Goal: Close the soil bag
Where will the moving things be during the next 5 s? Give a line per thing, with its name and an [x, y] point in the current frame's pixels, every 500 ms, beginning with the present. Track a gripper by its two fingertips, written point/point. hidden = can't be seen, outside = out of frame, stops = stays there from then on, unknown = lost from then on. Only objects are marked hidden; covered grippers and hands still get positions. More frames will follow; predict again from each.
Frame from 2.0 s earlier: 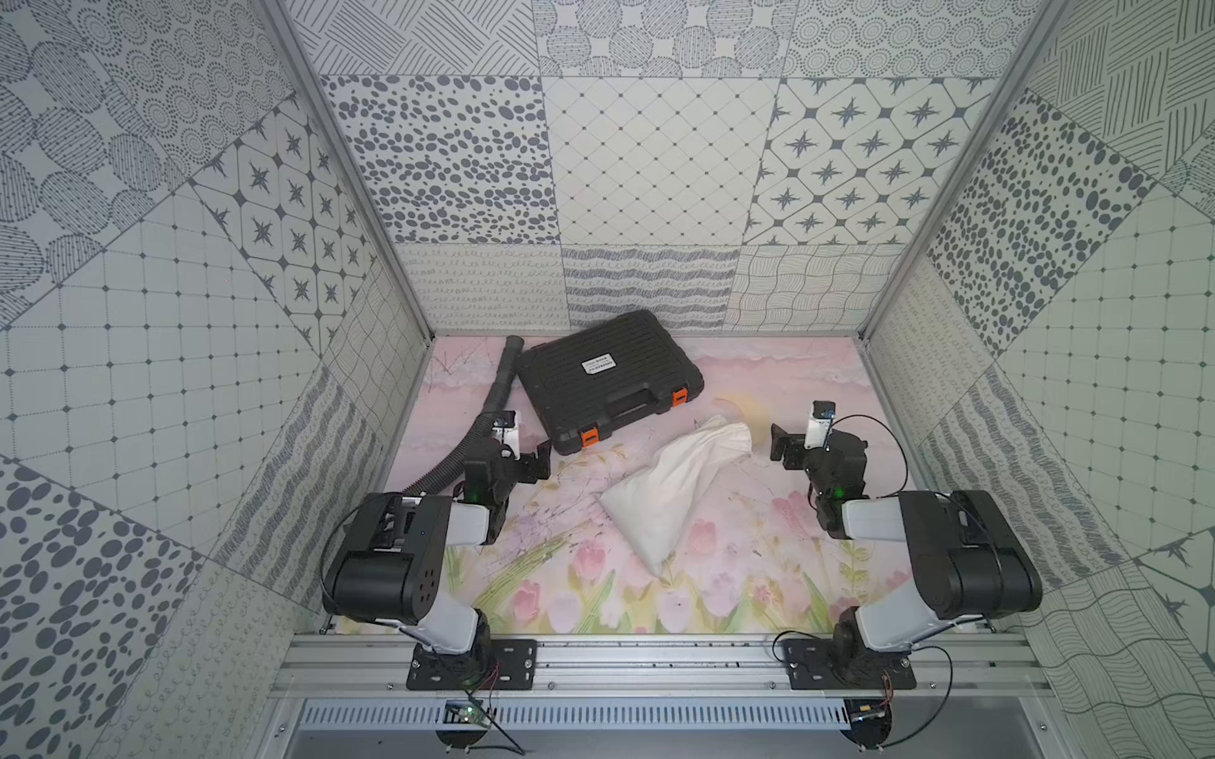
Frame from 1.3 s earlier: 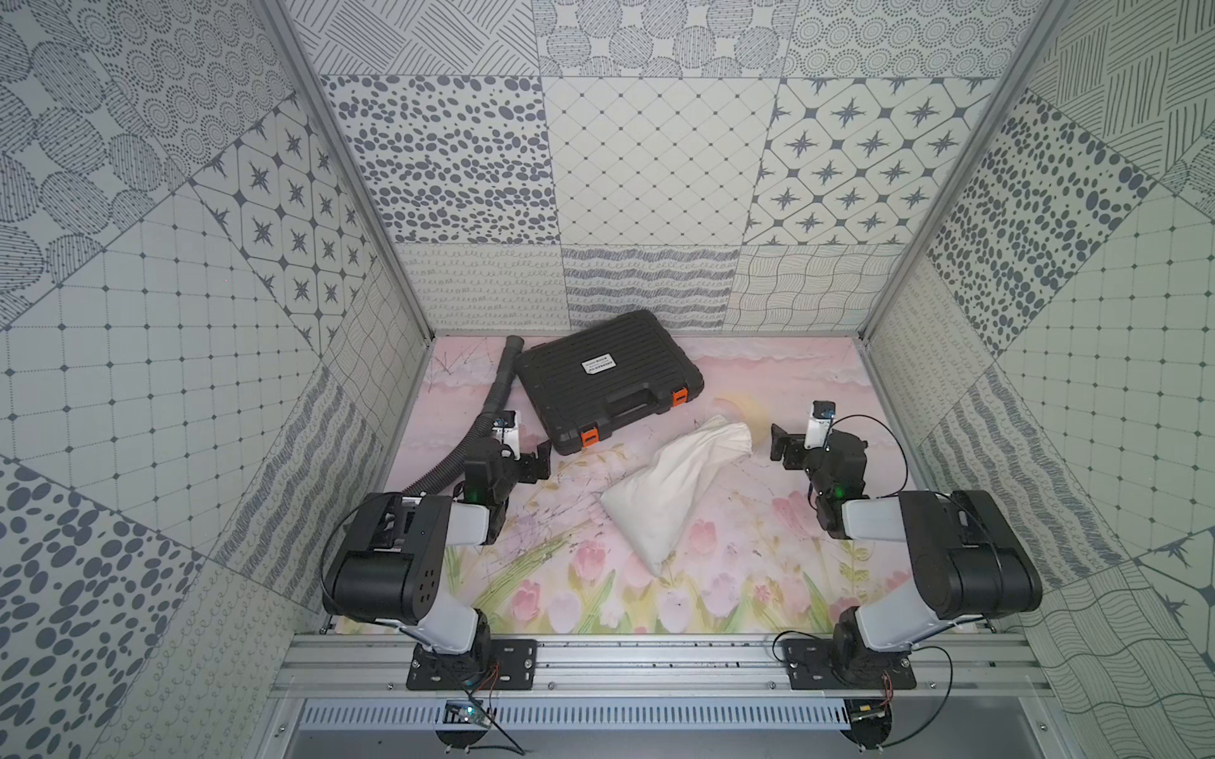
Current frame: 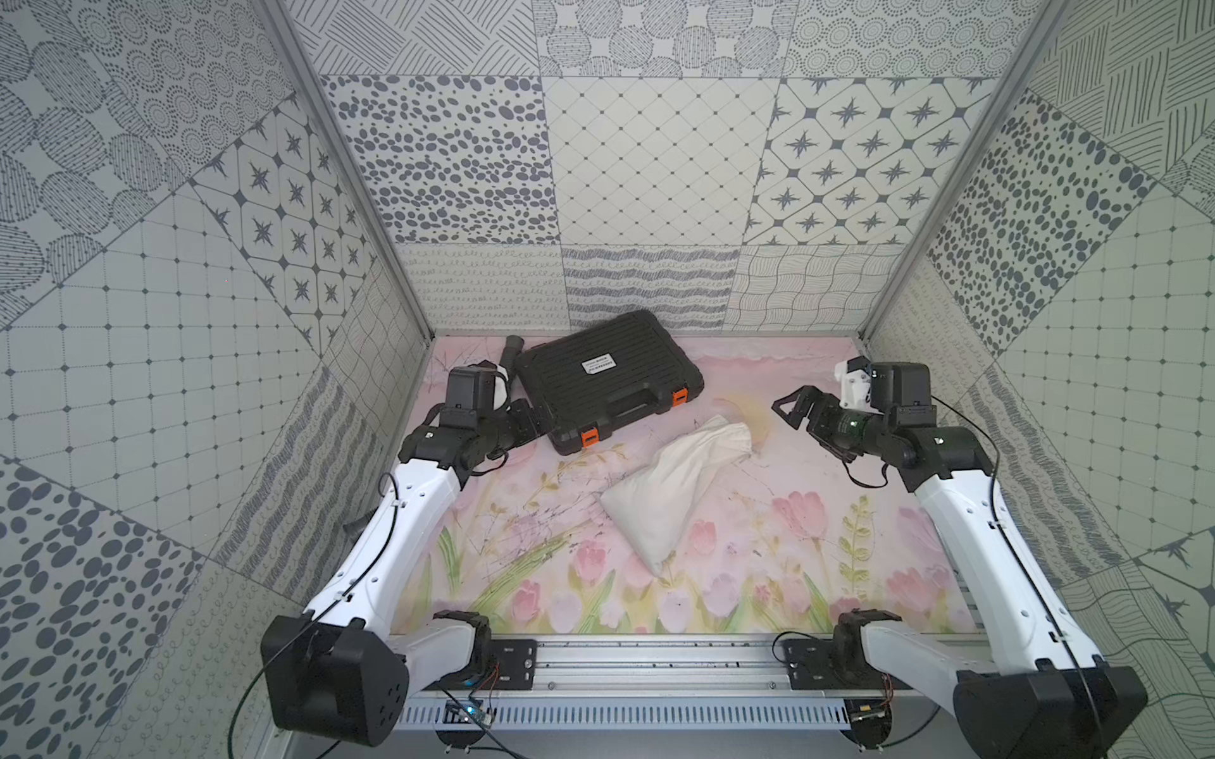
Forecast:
white cloth soil bag: [670, 491] [670, 491] [670, 491] [670, 491] [662, 466] [654, 441] [654, 440] [660, 457] [665, 473] [671, 480] [674, 483]
robot's left gripper: [519, 431]/[558, 411] [539, 459]/[579, 438] [534, 470]/[576, 449] [534, 481]/[577, 461] [534, 482]/[577, 461] [534, 476]/[577, 455] [535, 477]/[576, 458] [537, 483]/[576, 467] [557, 472]/[592, 464] [581, 419]/[613, 418] [621, 399]/[652, 397]
robot's right gripper: [773, 406]/[808, 430] [710, 438]/[753, 465] [692, 429]/[732, 461] [705, 447]/[706, 448] [682, 417]/[685, 418] [671, 385]/[673, 385] [656, 414]/[658, 413] [647, 452]/[649, 451] [662, 475]/[663, 474] stops

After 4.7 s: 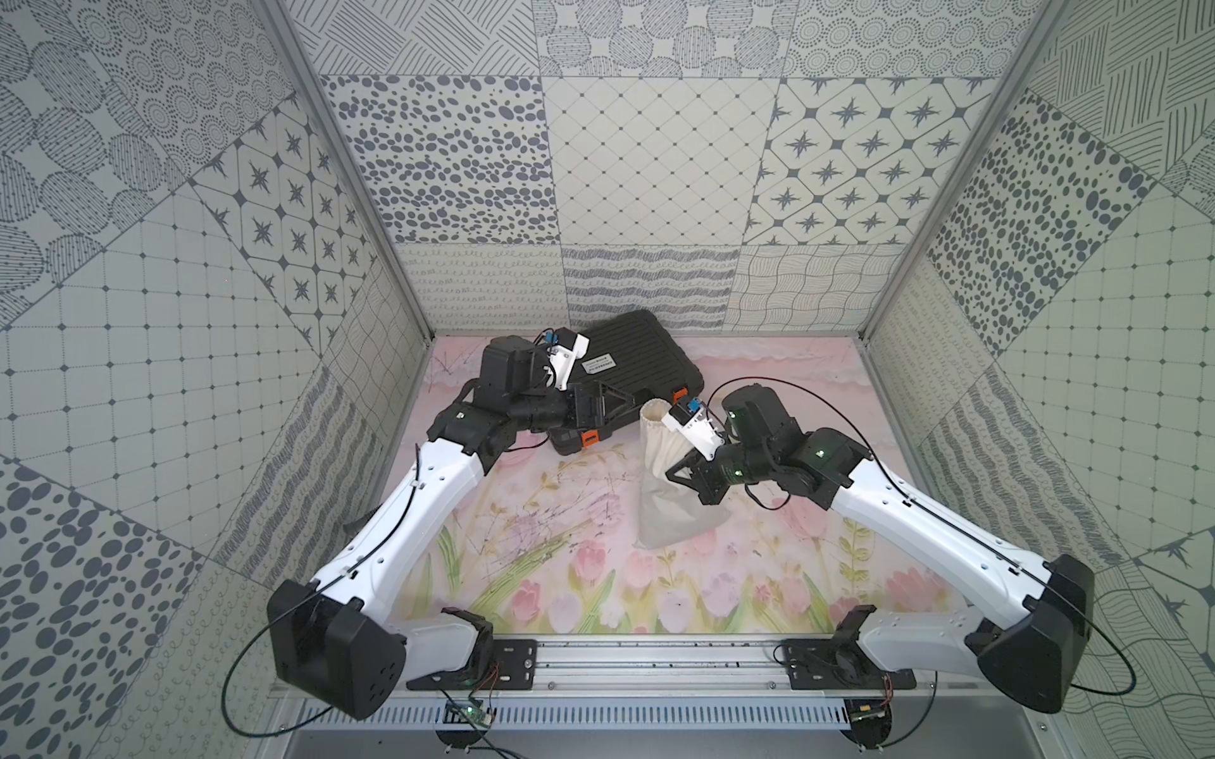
white cloth soil bag: [674, 482] [674, 483] [673, 484] [667, 481] [660, 477] [657, 479] stops
robot's left gripper: [603, 402]/[633, 401] [628, 403]/[660, 402] [639, 410]/[650, 410] [640, 416]/[640, 416] [624, 423]/[625, 422] [616, 436]/[617, 436] stops
robot's right gripper: [666, 477]/[668, 476] [667, 478]/[669, 477] [669, 478]/[670, 476] [672, 477]/[685, 462] [694, 433]/[723, 432] [656, 430]/[700, 433] [658, 442]/[706, 444] [643, 427]/[690, 431] [662, 450]/[703, 452] [657, 460]/[693, 465] [675, 459]/[677, 459]

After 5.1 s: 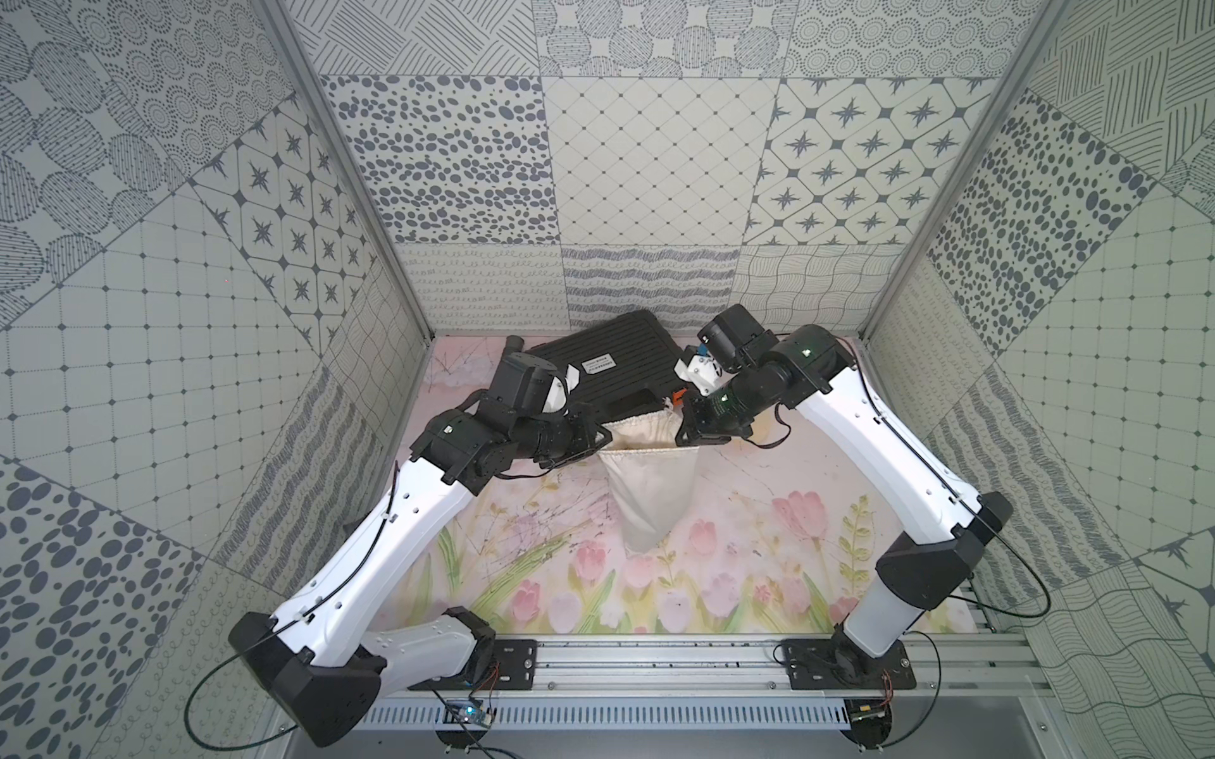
white cloth soil bag: [649, 478] [634, 499] [633, 501] [632, 502] [632, 503] [632, 503] [634, 500] [643, 488] [651, 476] [658, 468] [663, 464]
robot's left gripper: [609, 437]/[610, 437] [596, 467]/[596, 467] [595, 481]/[595, 481] [599, 476]/[600, 476] [601, 476]/[601, 475] [601, 475]/[601, 475] [601, 475]/[602, 475] [607, 462]/[608, 461] [603, 447]/[608, 445] [590, 448]/[625, 436] [595, 446]/[629, 436]
robot's right gripper: [677, 443]/[680, 443] [678, 463]/[681, 462] [666, 473]/[691, 469] [660, 423]/[678, 424] [649, 434]/[657, 434] [650, 444]/[656, 444] [652, 442]/[653, 442] [668, 406]/[670, 406] [696, 380]/[697, 380] [691, 381]/[692, 382] [686, 369]/[688, 369]

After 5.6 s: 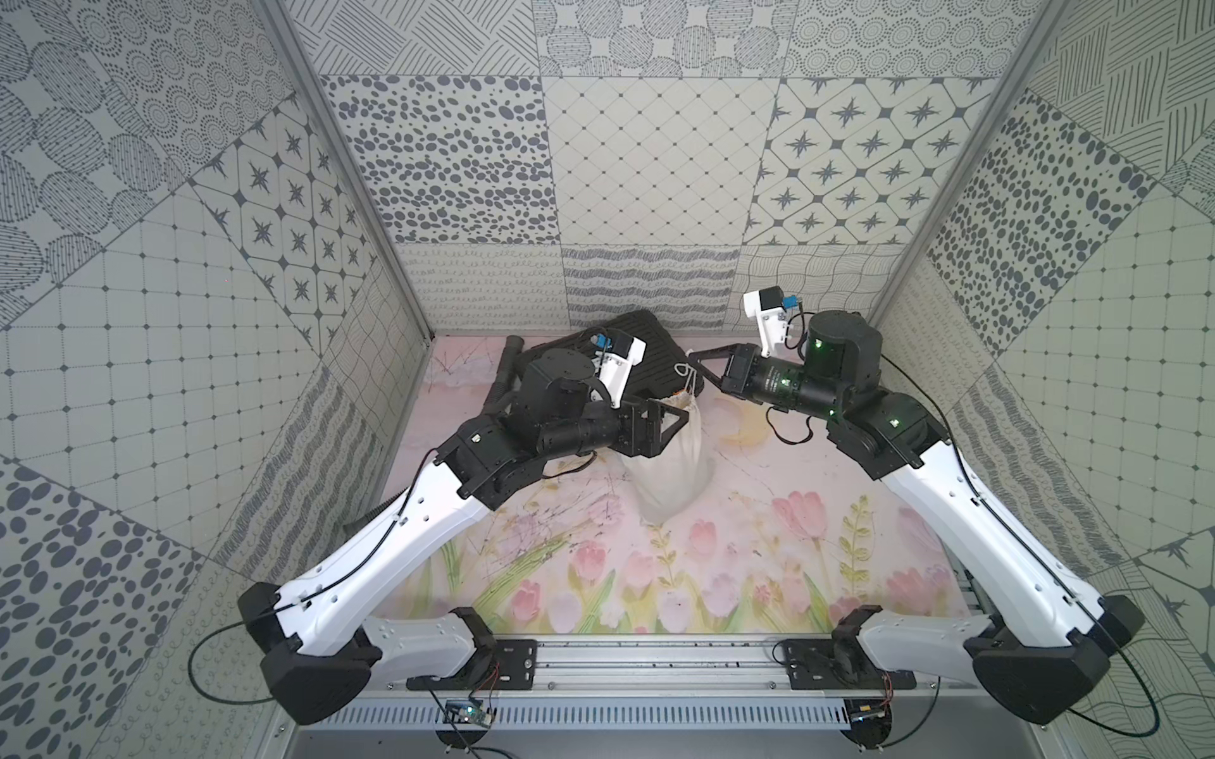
robot's left gripper: [648, 405]/[686, 417] [677, 391]/[708, 408] [685, 383]/[710, 397] [686, 380]/[712, 395] [699, 384]/[706, 388] [698, 386]/[705, 390] [696, 392]/[703, 396] stops
robot's right gripper: [688, 358]/[689, 359] [690, 348]/[691, 348] [687, 353]/[688, 353] [684, 360]/[686, 360] [688, 364]/[689, 365] [693, 362]/[694, 363] [694, 362]/[695, 363] [703, 351]/[704, 352] [715, 343]/[716, 344] [720, 340]/[721, 341] [727, 333]/[727, 334]

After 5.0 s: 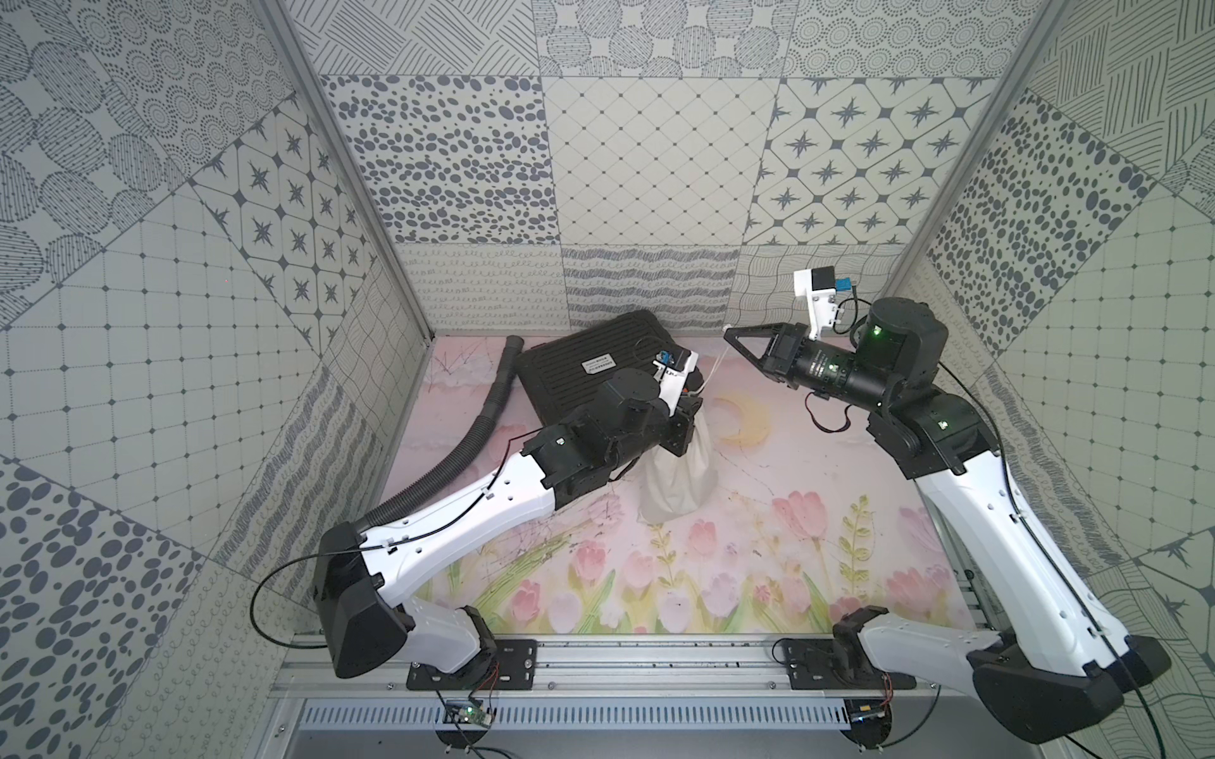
robot's left gripper: [693, 397]/[700, 401] [689, 403]/[695, 406] [683, 406]/[689, 409] [684, 392]/[709, 406] [713, 392]/[739, 407] [726, 385]/[732, 388] [722, 384]/[728, 387] [721, 397]/[726, 399] [710, 412]/[715, 414] [714, 413]/[717, 414] [714, 430]/[717, 431]
robot's right gripper: [727, 333]/[727, 334] [732, 326]/[733, 327] [731, 327]/[732, 328] [730, 327]/[730, 328] [729, 328]/[729, 329] [731, 330]/[731, 332] [731, 329]/[731, 330] [736, 321]/[737, 322] [740, 322]/[741, 323] [751, 324]/[752, 325] [774, 347]/[775, 348]

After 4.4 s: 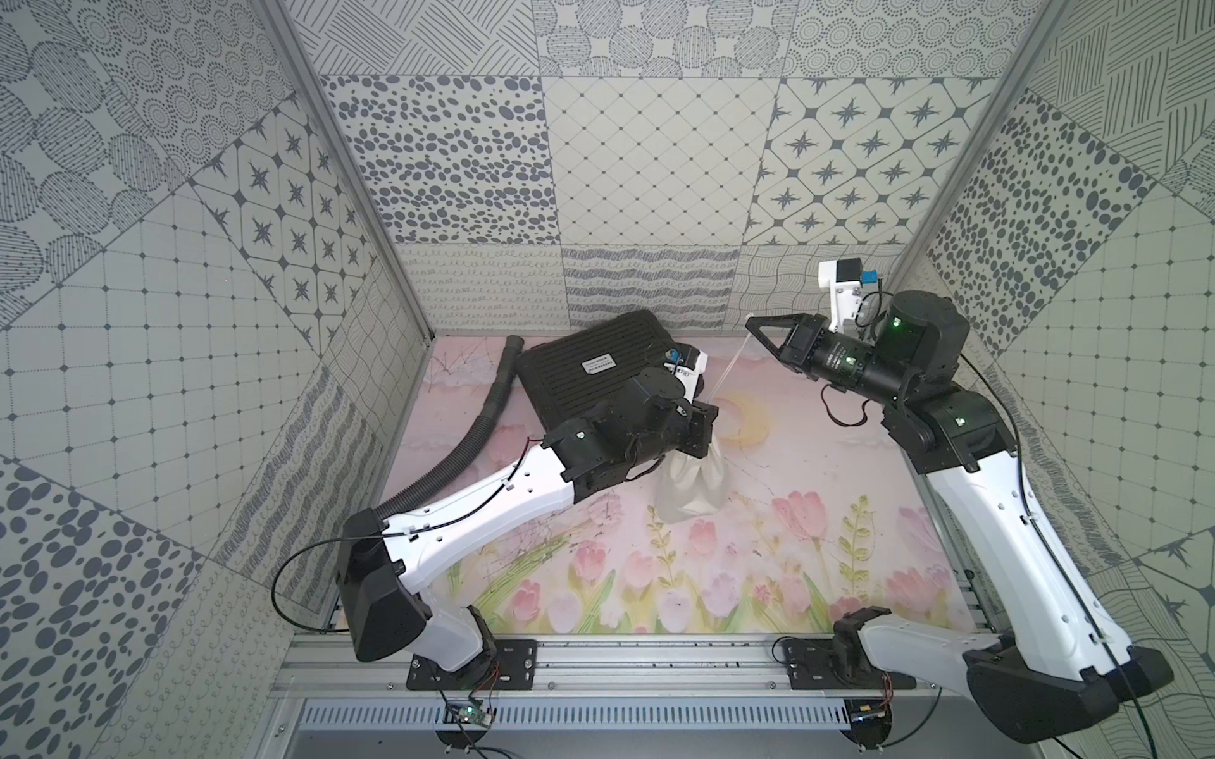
white cloth soil bag: [693, 472] [693, 476] [693, 474] [693, 476] [693, 478] [693, 480] [691, 484] [691, 486] [678, 493] [665, 499] [655, 505]
robot's left gripper: [713, 412]/[716, 413] [715, 428]/[717, 429] [720, 419]/[722, 420] [725, 416]/[727, 418] [721, 421]/[724, 422] [719, 422]/[724, 425] [713, 442]/[717, 444] [709, 444]/[713, 447] [696, 447]/[699, 449] [683, 449]/[686, 451] [668, 451]/[671, 453]
robot's right gripper: [751, 320]/[752, 321] [772, 345]/[773, 346] [776, 326]/[776, 327] [776, 315]/[777, 317] [771, 319]/[772, 321] [766, 318]/[767, 320] [758, 312]/[758, 313] [758, 314]/[759, 316] [762, 323]/[762, 324] [762, 331]/[763, 332] [748, 349]/[758, 359]

